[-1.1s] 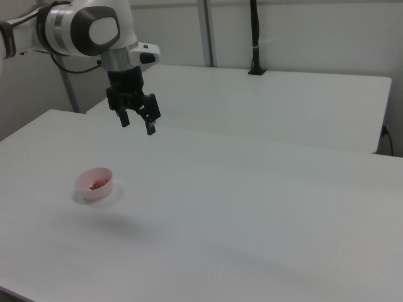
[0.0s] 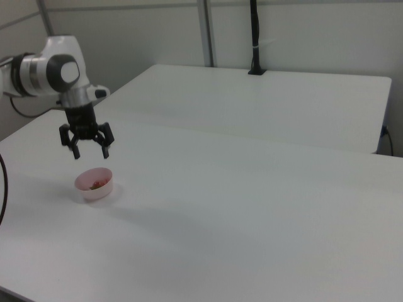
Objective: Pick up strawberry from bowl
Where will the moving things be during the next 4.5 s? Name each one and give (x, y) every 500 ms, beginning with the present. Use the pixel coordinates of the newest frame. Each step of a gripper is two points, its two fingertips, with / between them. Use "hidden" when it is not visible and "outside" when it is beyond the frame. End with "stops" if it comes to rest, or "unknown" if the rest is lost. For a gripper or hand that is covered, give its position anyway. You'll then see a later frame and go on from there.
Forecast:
red strawberry: (98, 186) (98, 186) (98, 186) (97, 186) (97, 187) (115, 188) (155, 191) (196, 195) (228, 195) (245, 194)
gripper: (107, 157)/(80, 157) (107, 170)/(82, 173) (108, 179)/(83, 183) (109, 184)/(88, 190) (105, 188)/(92, 191) (104, 184)/(93, 187) (119, 155)/(107, 156) (185, 188)/(171, 187) (189, 171)/(164, 169) (163, 127)/(139, 122)

